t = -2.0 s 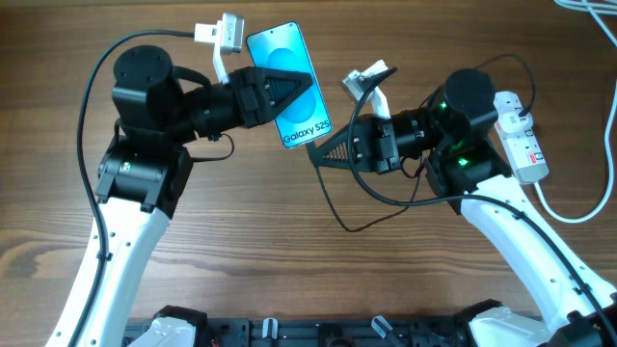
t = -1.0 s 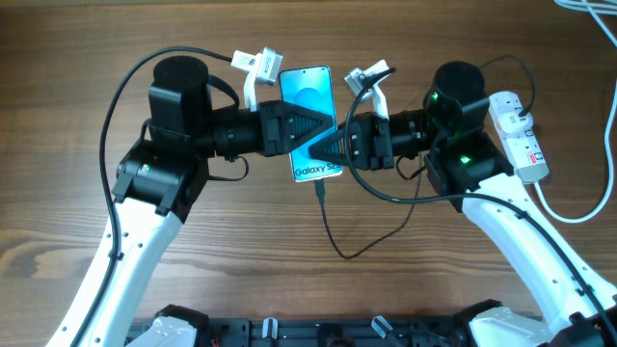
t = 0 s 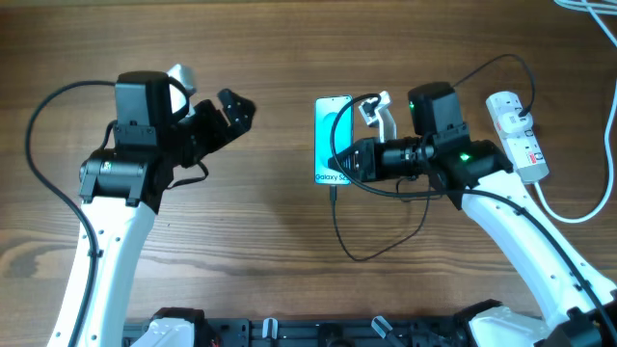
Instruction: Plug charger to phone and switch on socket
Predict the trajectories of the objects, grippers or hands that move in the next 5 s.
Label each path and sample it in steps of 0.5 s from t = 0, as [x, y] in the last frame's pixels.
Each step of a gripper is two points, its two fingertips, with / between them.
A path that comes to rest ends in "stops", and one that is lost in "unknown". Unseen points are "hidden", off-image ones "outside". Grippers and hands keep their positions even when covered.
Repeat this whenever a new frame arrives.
blue Galaxy S25 phone: [334, 140] [331, 151] [331, 162] [335, 163] [336, 166] [336, 170] [336, 172] [337, 173] [337, 173] [337, 173] [332, 174]
black charging cable: [427, 162] [431, 164] [433, 168] stops
robot's left gripper: [215, 131]/[253, 107] [190, 138]/[231, 111] stops
robot's right gripper: [331, 163]/[332, 163] [327, 172]/[328, 173] [332, 181]/[333, 181] [335, 182]/[335, 182] [336, 184]/[337, 184] [335, 187]/[336, 187] [334, 190]/[335, 190] [336, 191]/[337, 191] [336, 191]/[337, 191] [336, 189]/[344, 191] [337, 189]/[346, 191]

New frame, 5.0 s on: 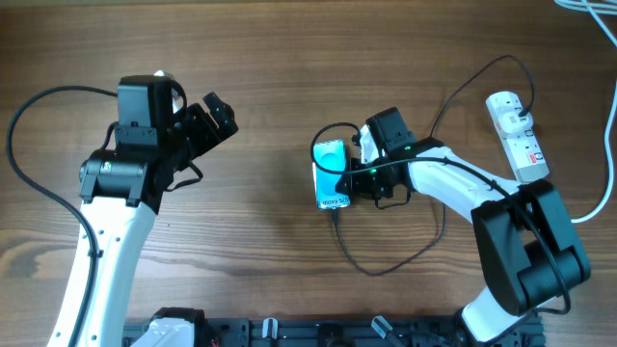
robot's right gripper: [337, 189]/[346, 191] [335, 189]/[348, 191] [331, 188]/[353, 192] [322, 184]/[357, 190] [337, 195]/[377, 201] [399, 179]/[448, 180] [437, 161]/[482, 179] [478, 150]/[514, 183] [476, 131]/[507, 162] [501, 136]/[540, 165] [551, 130]/[586, 166]

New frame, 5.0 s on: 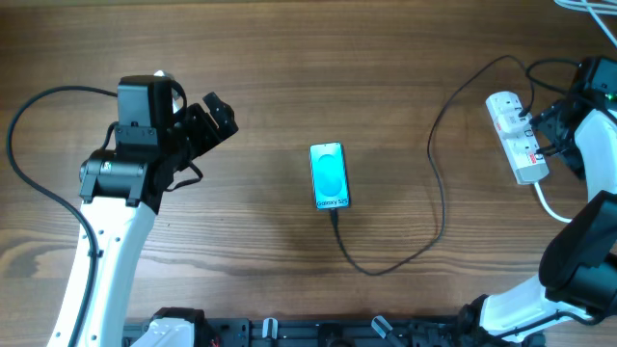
robot's right gripper: [551, 130]/[586, 166] [546, 135]/[580, 169] [529, 133]/[565, 163] [532, 137]/[570, 167] [536, 129]/[574, 156] [534, 130]/[572, 157] [532, 131]/[569, 159] [527, 132]/[563, 159] [525, 132]/[562, 159] stops

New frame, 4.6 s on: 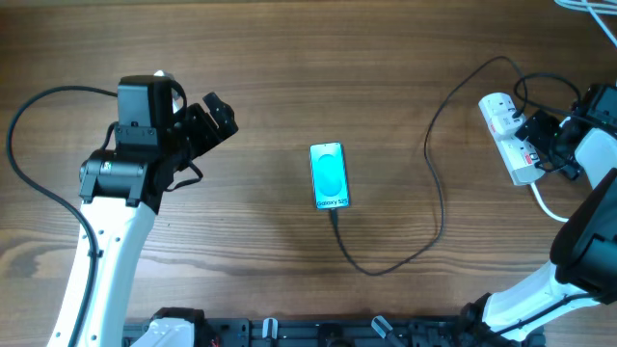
robot's right gripper: [525, 132]/[561, 160] [523, 133]/[557, 162] [516, 142]/[546, 173] [532, 137]/[563, 170] [526, 136]/[555, 167] [525, 133]/[553, 165] [524, 134]/[553, 166] [524, 135]/[555, 165] [537, 127]/[572, 158] [522, 149]/[559, 177] [534, 132]/[571, 158]

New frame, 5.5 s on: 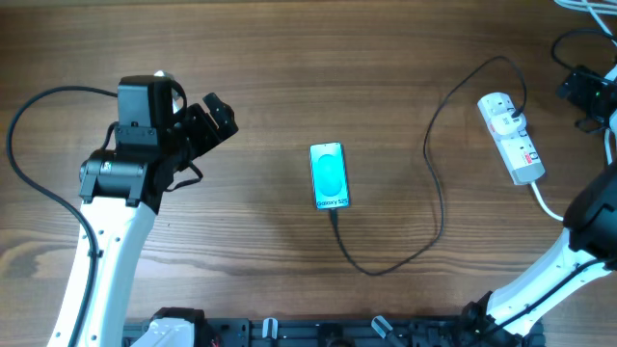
robot's left gripper: [190, 139]/[231, 111] [189, 138]/[230, 111] [175, 136]/[218, 109] [193, 197]/[232, 173] [195, 212]/[234, 187] [199, 155]/[235, 138] [209, 188]/[242, 177] [210, 210]/[243, 197] [205, 205]/[239, 193] [201, 186]/[241, 188] [200, 185]/[240, 188]

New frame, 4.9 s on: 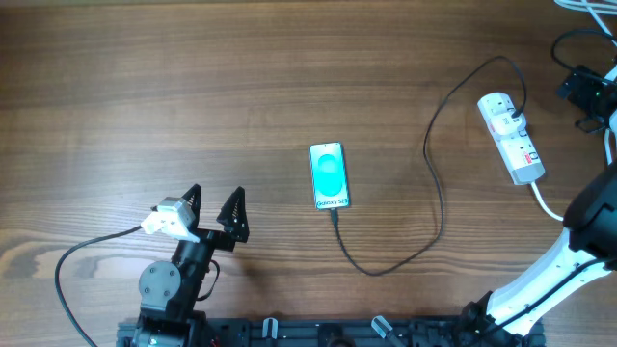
robot's right gripper: [567, 83]/[606, 107] [567, 83]/[606, 107] [567, 83]/[606, 107] [567, 83]/[606, 107] outside outside outside outside outside [556, 131]/[601, 160] [553, 134]/[599, 162]

